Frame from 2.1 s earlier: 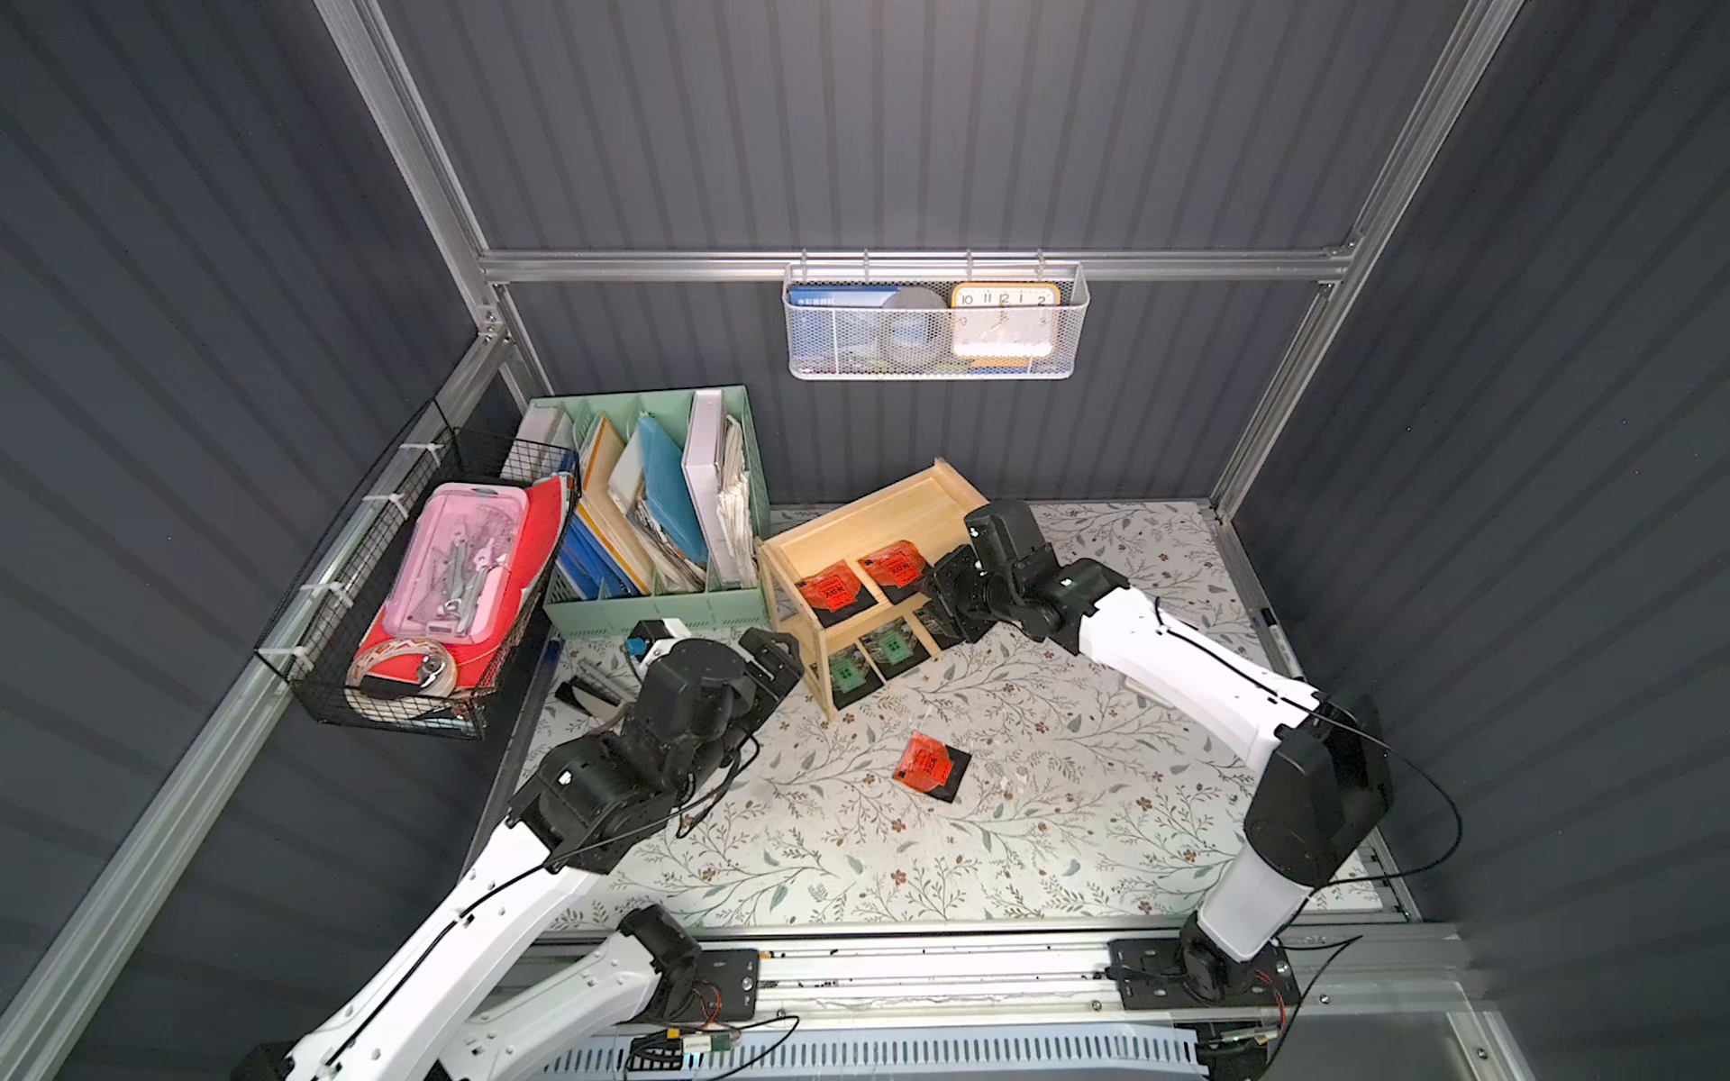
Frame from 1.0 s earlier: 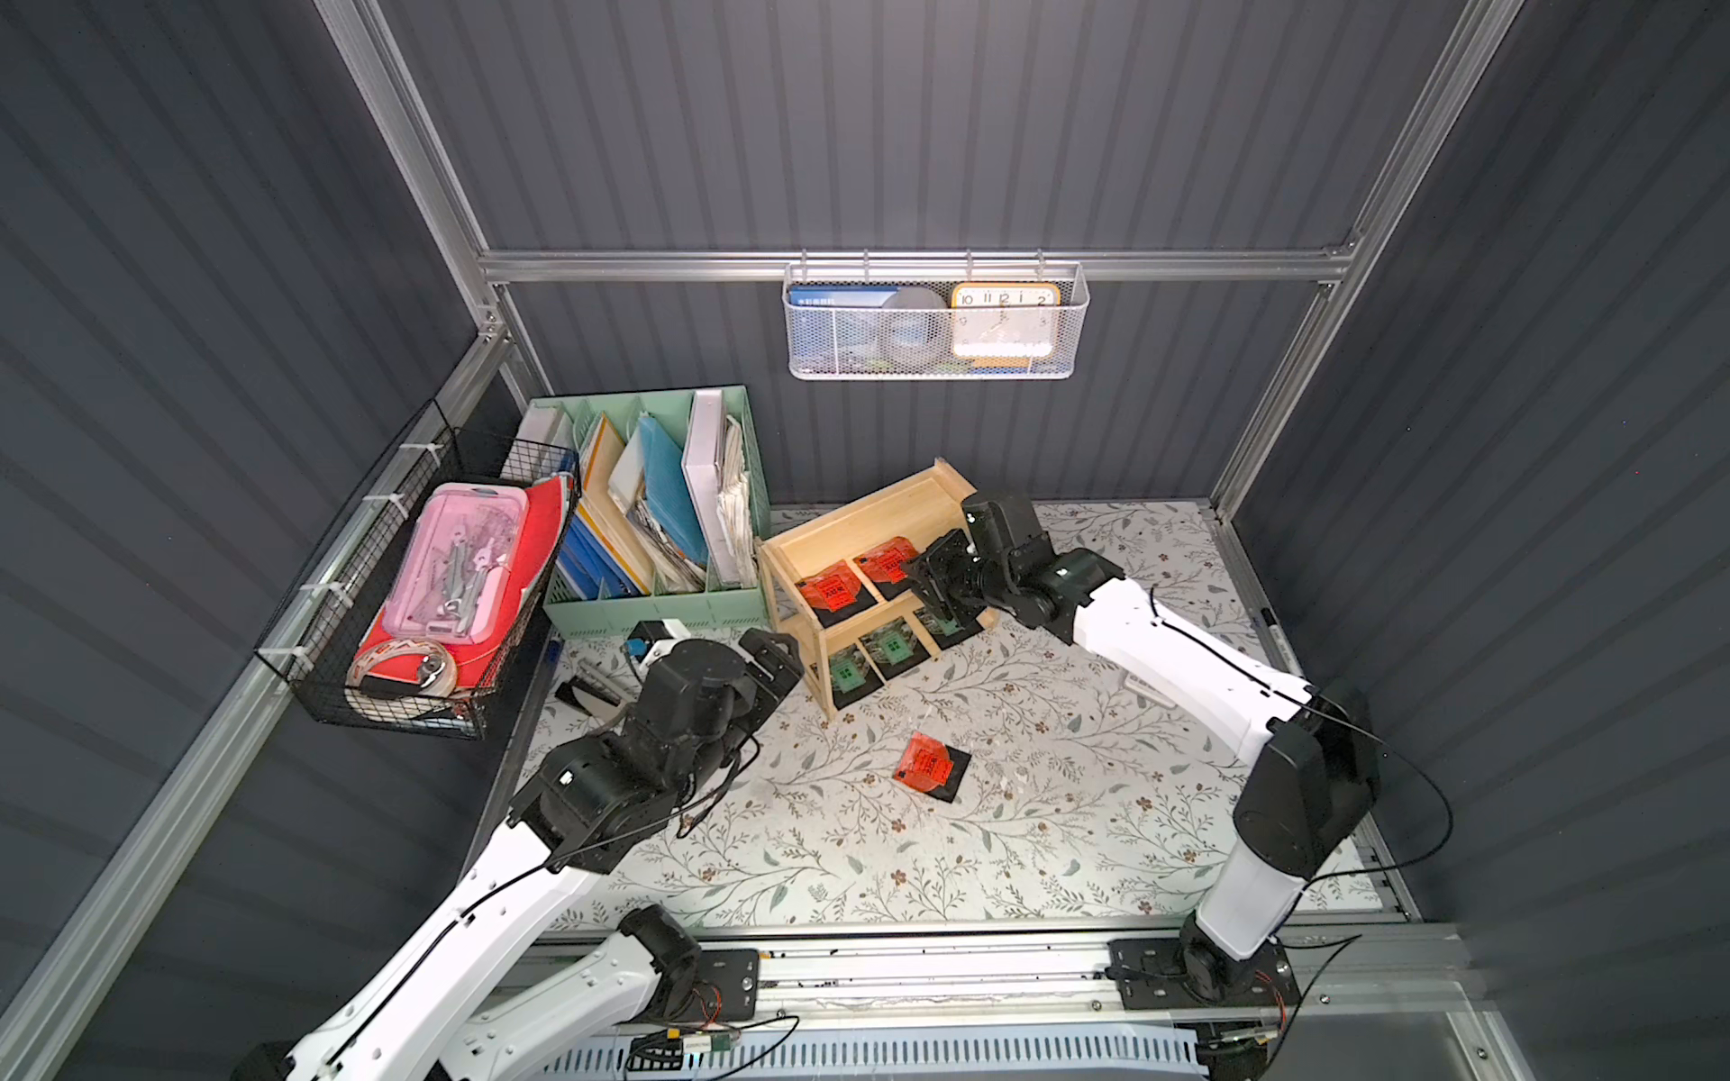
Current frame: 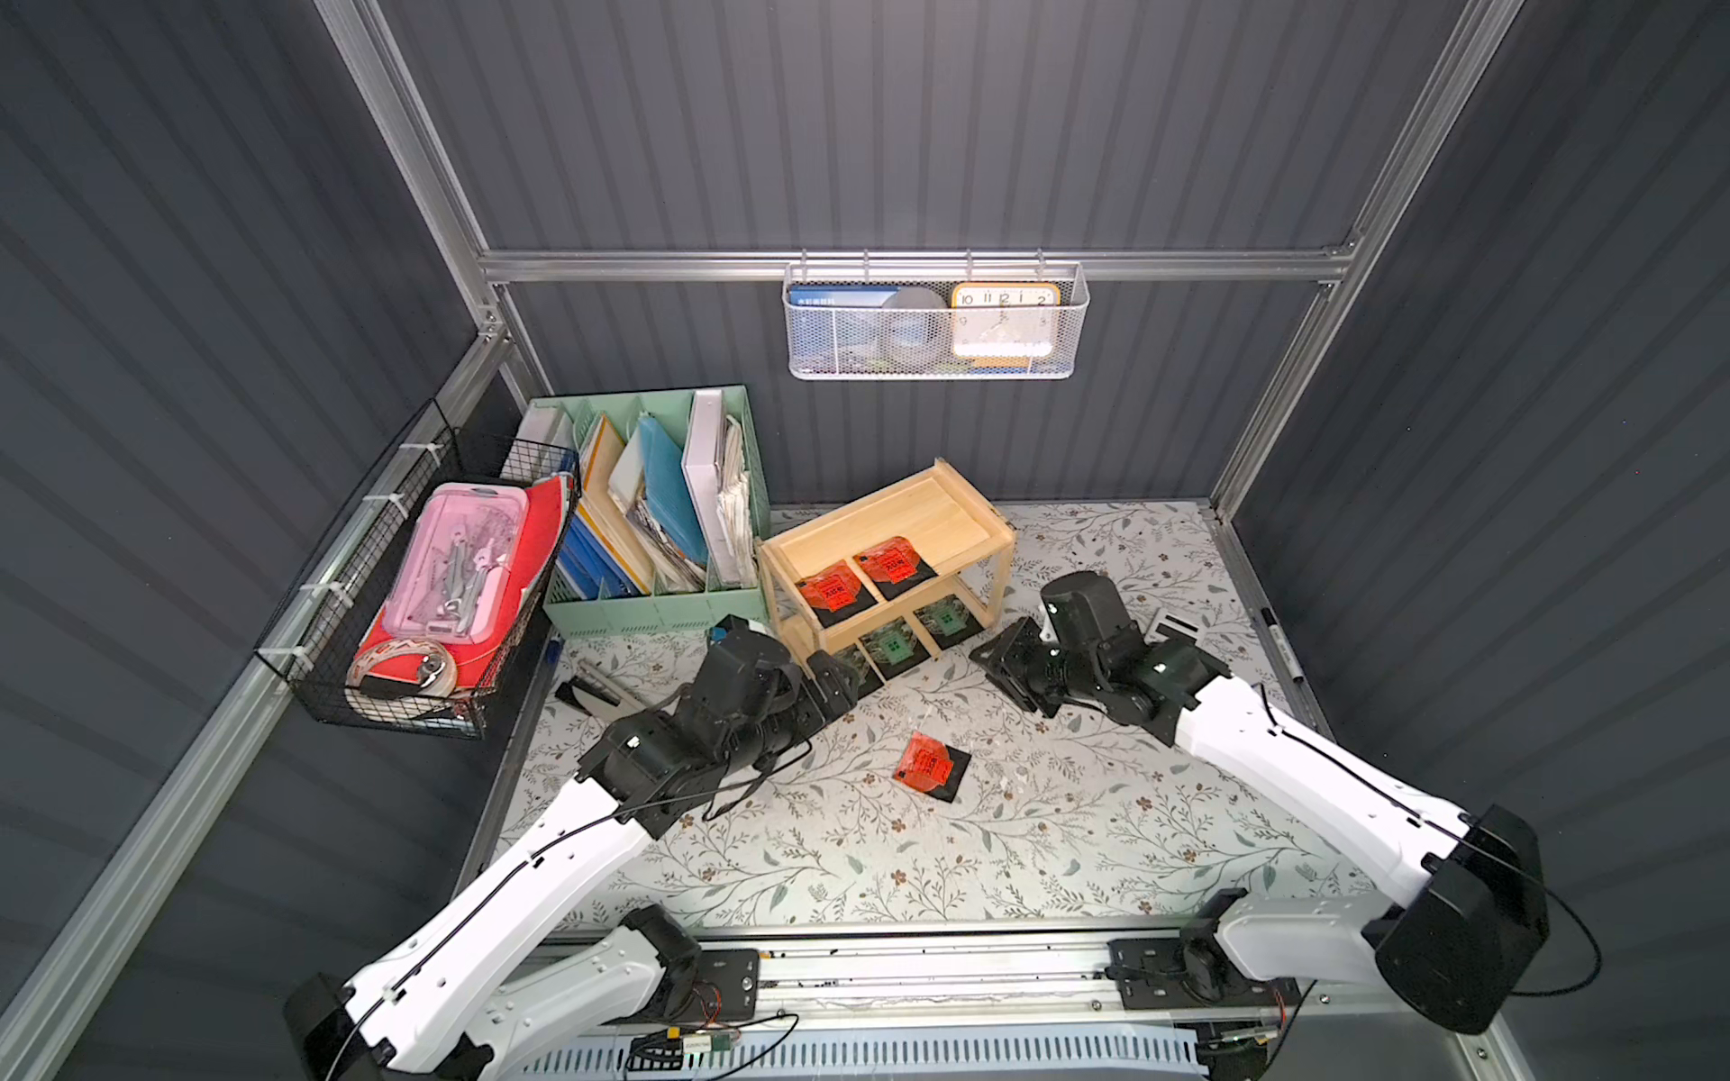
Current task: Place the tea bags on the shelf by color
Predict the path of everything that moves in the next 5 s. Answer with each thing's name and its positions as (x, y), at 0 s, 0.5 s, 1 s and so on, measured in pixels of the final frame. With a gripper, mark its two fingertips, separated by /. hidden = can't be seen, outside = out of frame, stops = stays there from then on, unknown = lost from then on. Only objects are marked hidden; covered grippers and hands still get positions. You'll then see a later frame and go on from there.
robot's left gripper: (797, 712)/(851, 670) (803, 742)/(858, 705) (797, 758)/(847, 715) (792, 763)/(841, 717) (791, 763)/(841, 717) (791, 774)/(841, 727) (805, 770)/(854, 725) (832, 757)/(879, 719) (859, 765)/(907, 734) (880, 765)/(929, 739) (909, 760)/(953, 737)
robot's right gripper: (971, 655)/(986, 673) (957, 714)/(977, 726) (938, 736)/(958, 745) (937, 734)/(957, 742) (940, 740)/(960, 747) (938, 755)/(959, 762) (935, 780)/(956, 787) (947, 757)/(1002, 785) (981, 742)/(1032, 778) (989, 749)/(1037, 786) (990, 756)/(1035, 789)

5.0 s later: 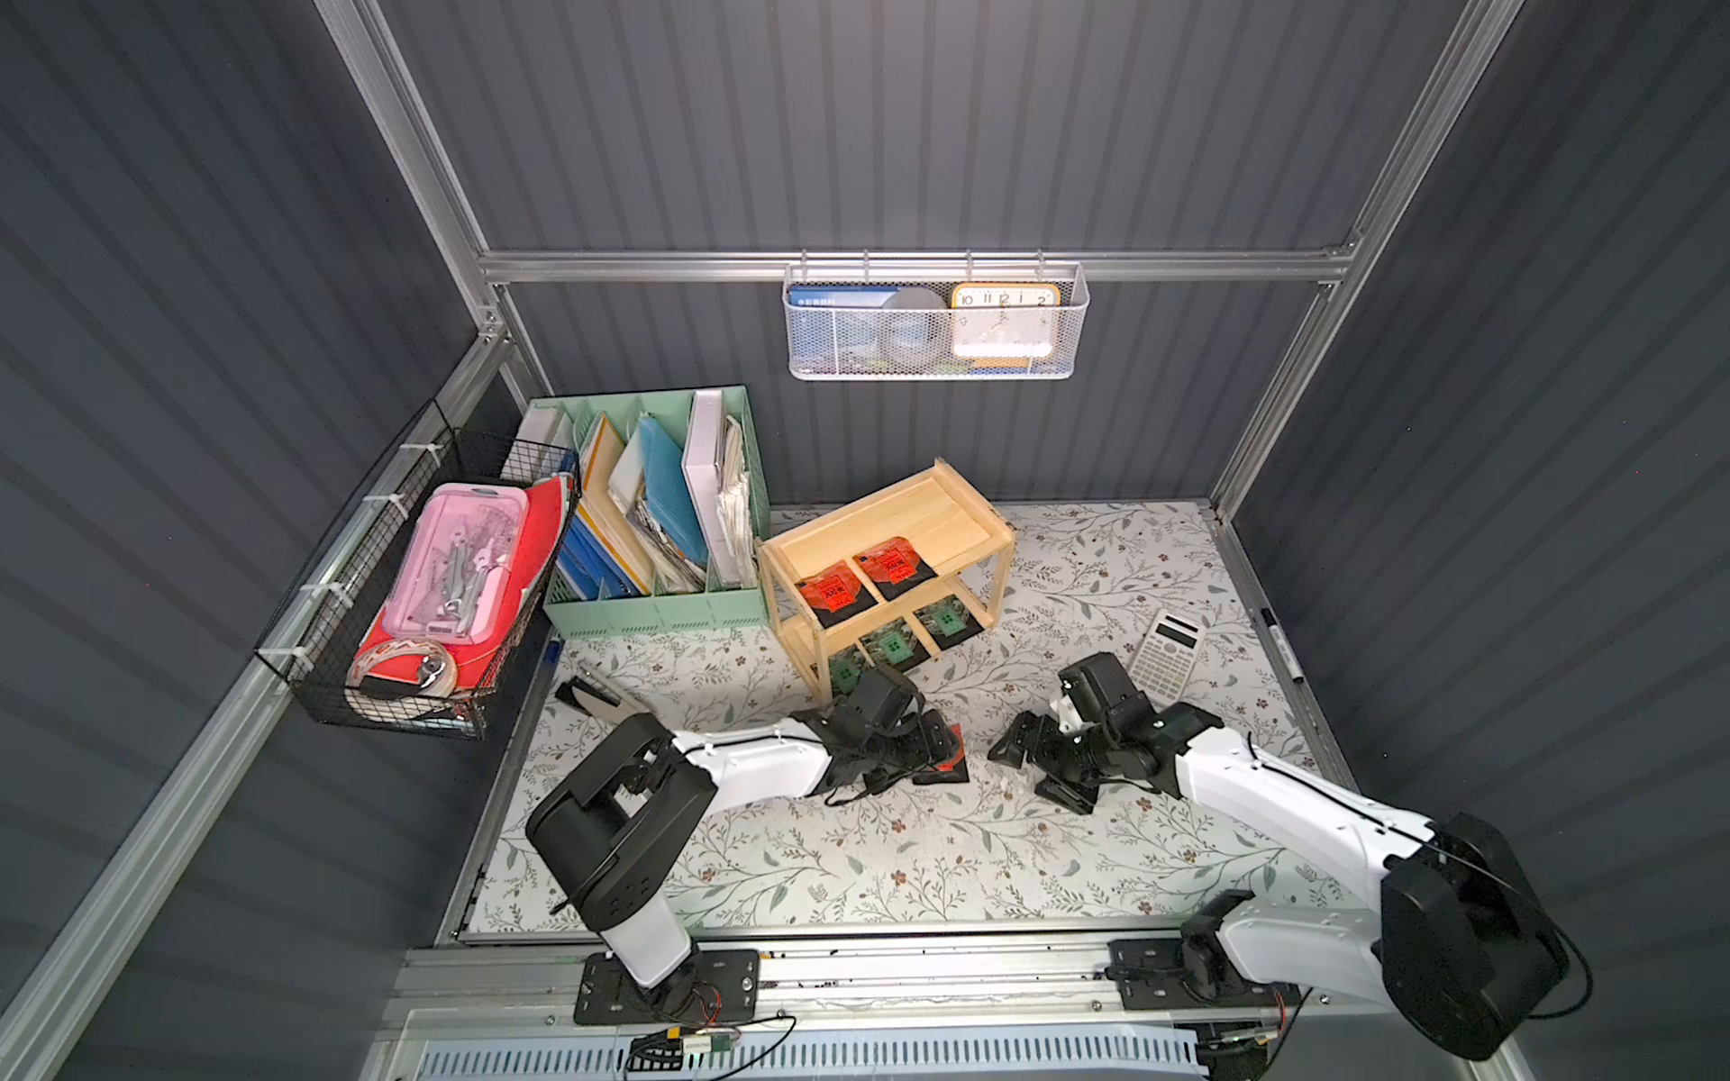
red tea bag: (935, 754) (949, 751) (951, 754) (951, 754) (951, 754) (950, 752) (949, 750) (948, 746) (947, 738) (951, 724) (977, 711)
robot's left gripper: (909, 760)/(953, 737) (928, 763)/(971, 743) (931, 743)/(975, 724) (921, 739)/(965, 719) (921, 738)/(965, 718) (921, 739)/(965, 719) (922, 740)/(965, 720) (922, 741)/(966, 721) (924, 741)/(968, 721) (931, 720)/(976, 699) (920, 687)/(970, 664)
robot's right gripper: (990, 756)/(1035, 789) (989, 757)/(1025, 786) (989, 761)/(1018, 789) (986, 757)/(1014, 786) (982, 754)/(1006, 782) (974, 748)/(993, 774) (966, 740)/(980, 761) (965, 740)/(971, 752) (961, 741)/(962, 742) (966, 727)/(967, 727) (1001, 714)/(1002, 714)

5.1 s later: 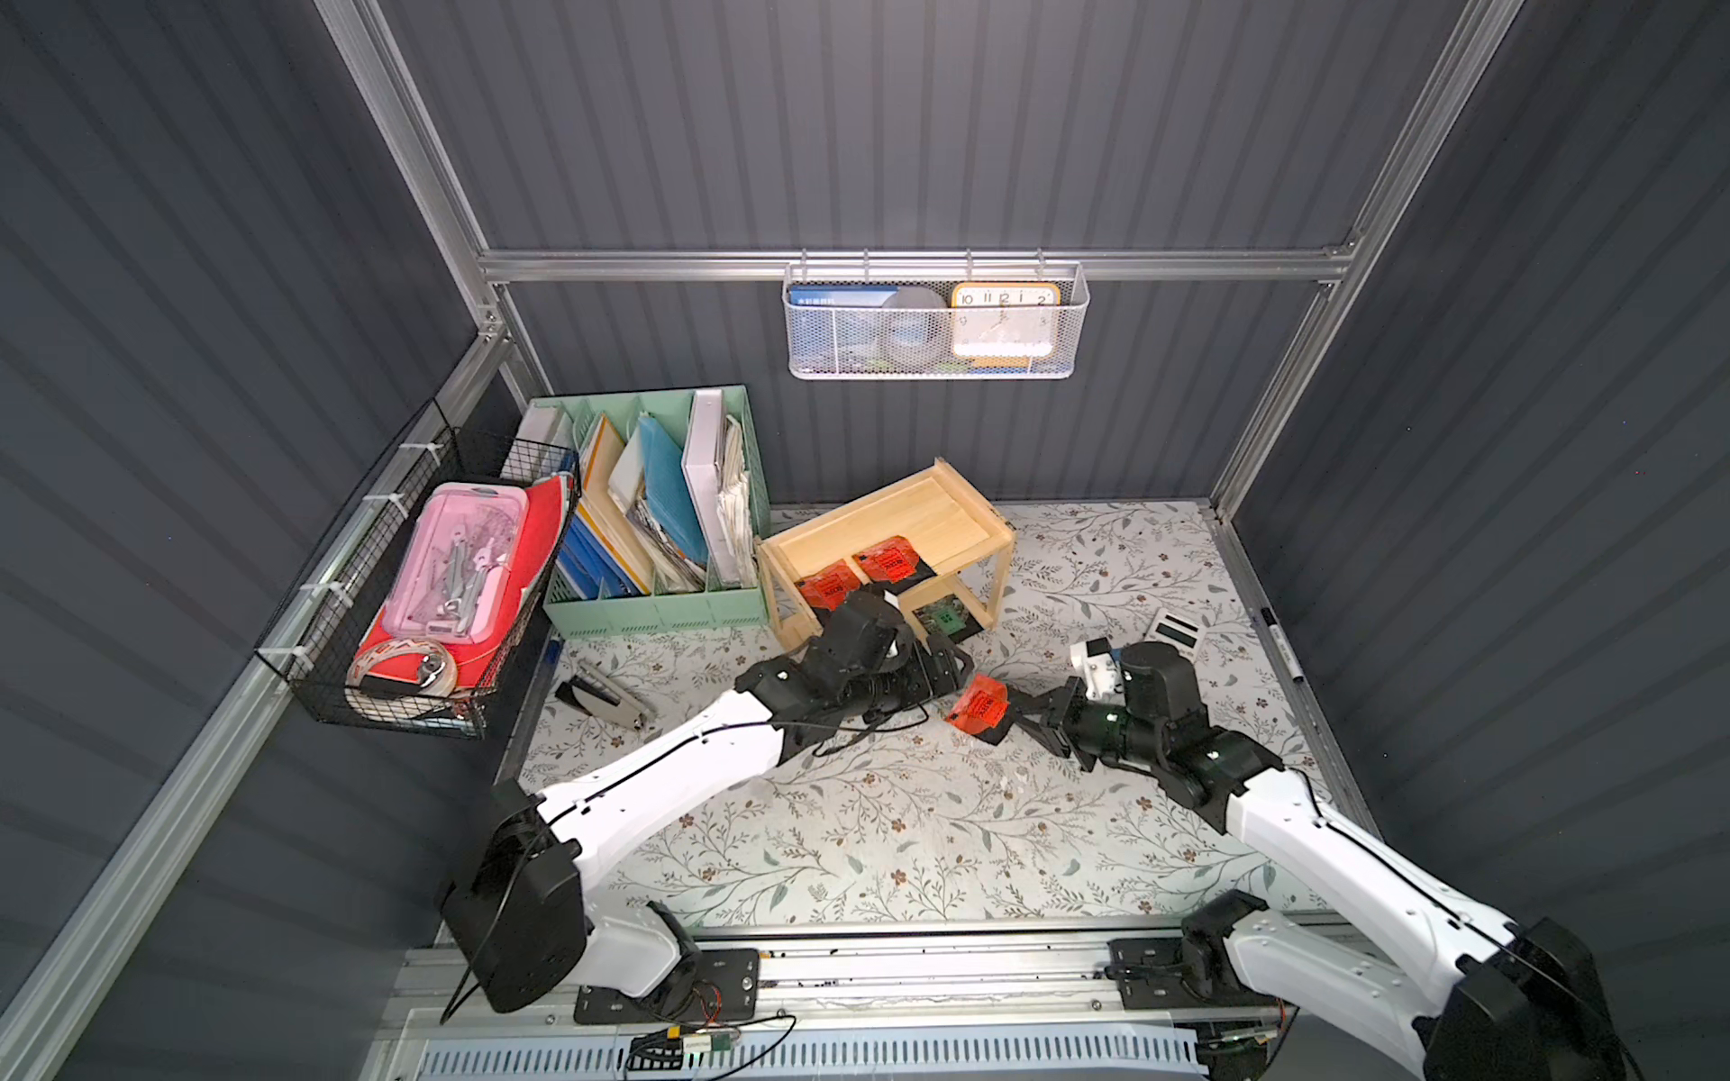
red tea bag: (984, 708) (1003, 649) (1006, 587) (991, 543) (973, 525) (956, 522) (953, 529) stops
robot's left gripper: (913, 682)/(966, 658) (865, 680)/(922, 651) (816, 695)/(871, 660) (770, 718)/(825, 675) (764, 726)/(819, 682) (755, 728)/(811, 683) stops
robot's right gripper: (1008, 712)/(1009, 713) (1026, 656)/(1026, 657) (1034, 593)/(1035, 594) (1011, 551)/(1011, 552) (988, 524)/(988, 524) (973, 529)/(973, 530) (968, 535)/(968, 536) (968, 540)/(969, 542) (966, 537)/(971, 549) (971, 538)/(977, 553) (974, 546)/(981, 564)

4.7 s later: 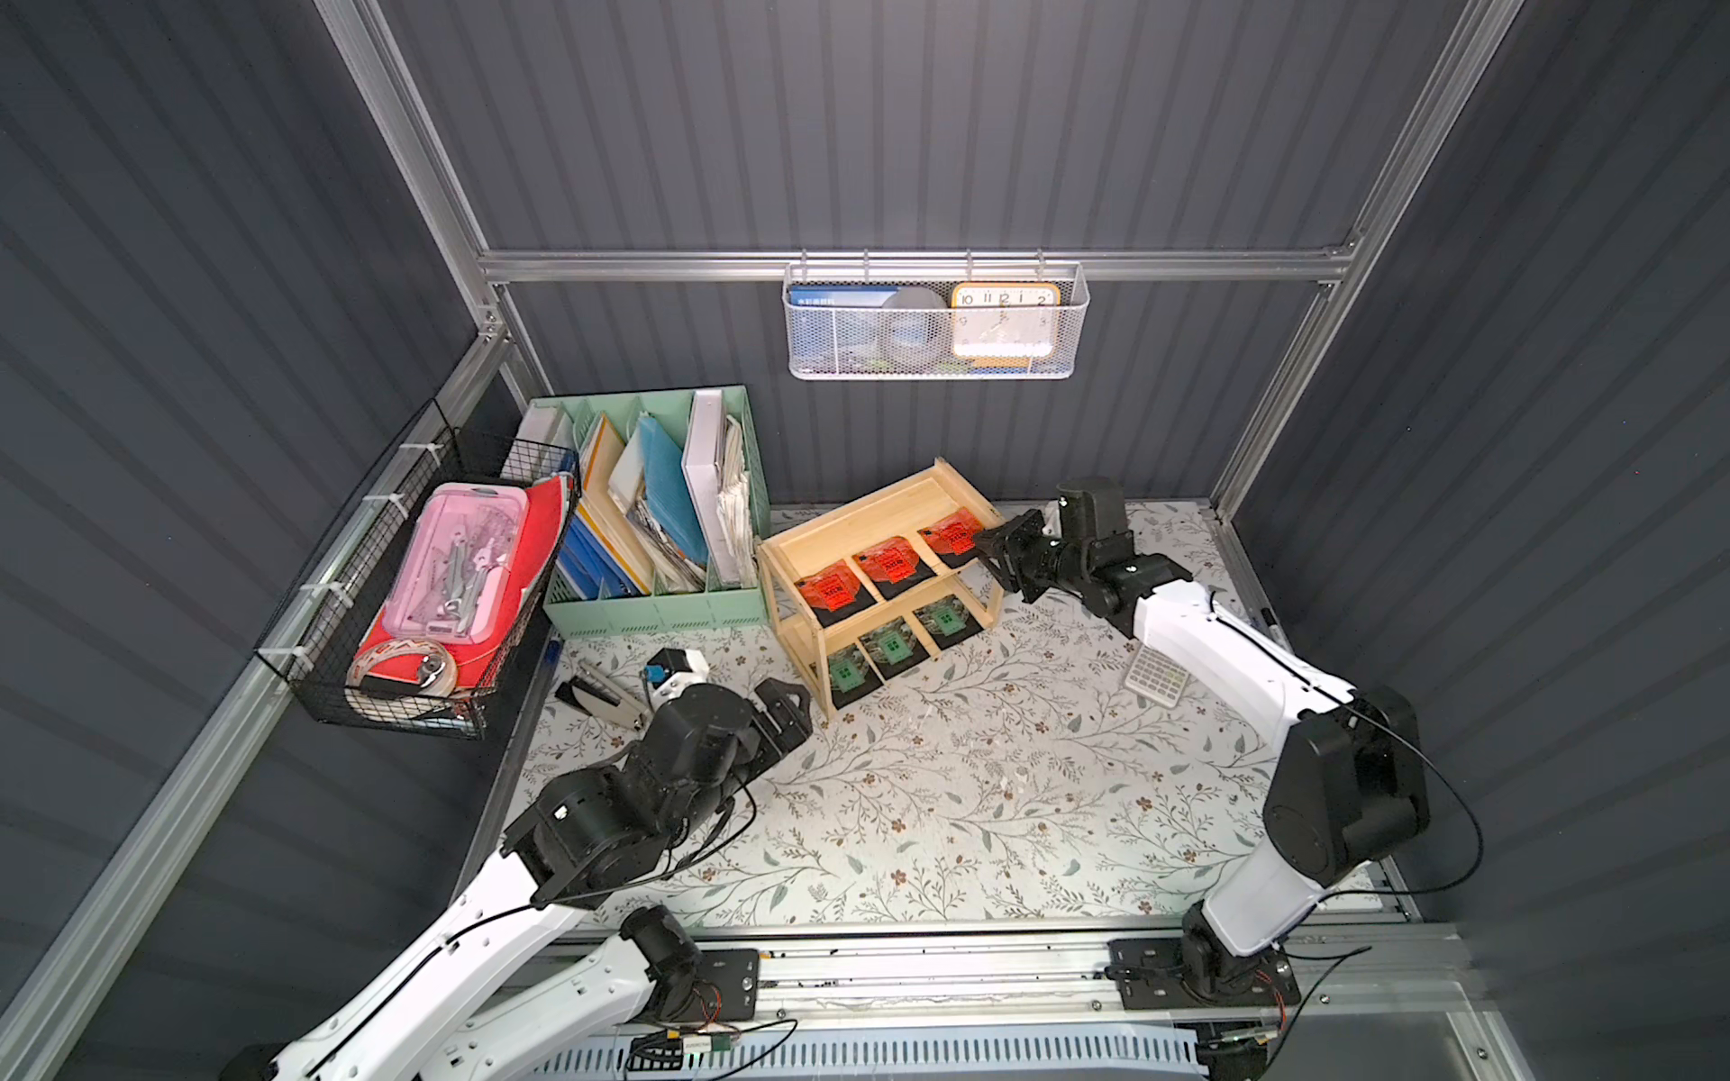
robot's left gripper: (747, 734)/(802, 689) (747, 735)/(802, 689) (748, 734)/(803, 688) (732, 716)/(796, 677) (689, 693)/(767, 673) (644, 678)/(717, 660) (645, 666)/(711, 653) (643, 657)/(705, 644) stops
robot's right gripper: (971, 538)/(978, 555) (975, 549)/(983, 568) (981, 547)/(989, 566) (1031, 587)/(1064, 640) (1079, 654)/(1138, 678) (1125, 673)/(1198, 689) (1155, 662)/(1227, 680) (1155, 652)/(1223, 671) (1127, 645)/(1187, 659) (1108, 642)/(1168, 651) (1109, 637)/(1171, 646)

